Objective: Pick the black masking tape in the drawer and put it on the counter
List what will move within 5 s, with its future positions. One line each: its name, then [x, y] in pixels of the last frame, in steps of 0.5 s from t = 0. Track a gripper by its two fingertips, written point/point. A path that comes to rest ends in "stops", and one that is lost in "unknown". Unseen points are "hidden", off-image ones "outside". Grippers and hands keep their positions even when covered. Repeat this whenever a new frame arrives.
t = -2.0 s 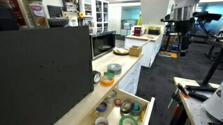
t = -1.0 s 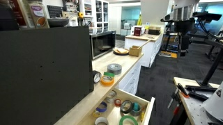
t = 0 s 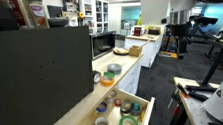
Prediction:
gripper: [176, 52]/[179, 59] [169, 58]/[173, 66] [164, 65]/[170, 75] [152, 71]/[158, 82] [145, 73]/[151, 84] [145, 75]/[151, 87] [142, 87]/[150, 99] [135, 92]/[142, 103] [129, 97]/[135, 108] [128, 98]/[134, 109] [127, 101]/[133, 113]

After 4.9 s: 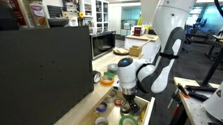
black tape roll: [126, 107] [126, 107] [126, 107] [126, 107] [125, 106] [124, 104] [123, 98] [124, 89] [124, 80] [121, 74] [117, 69]
gripper: [127, 101]/[134, 112] [125, 104]/[131, 115] [126, 105]/[132, 116] [127, 108]/[130, 116] [126, 111]/[128, 114] [126, 109]/[126, 111] [124, 103]/[125, 104] [124, 94]/[125, 95] [124, 84]/[124, 85] [120, 78]/[119, 79] [116, 73]/[115, 73]

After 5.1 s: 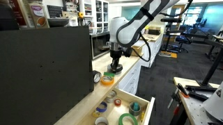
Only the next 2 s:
black tape roll: [116, 68] [115, 65] [113, 63] [114, 65] [115, 67]
gripper: [115, 72]/[114, 73] [112, 68]/[111, 69] [112, 66]/[111, 67] [113, 65]/[111, 68] [112, 63]/[109, 68]

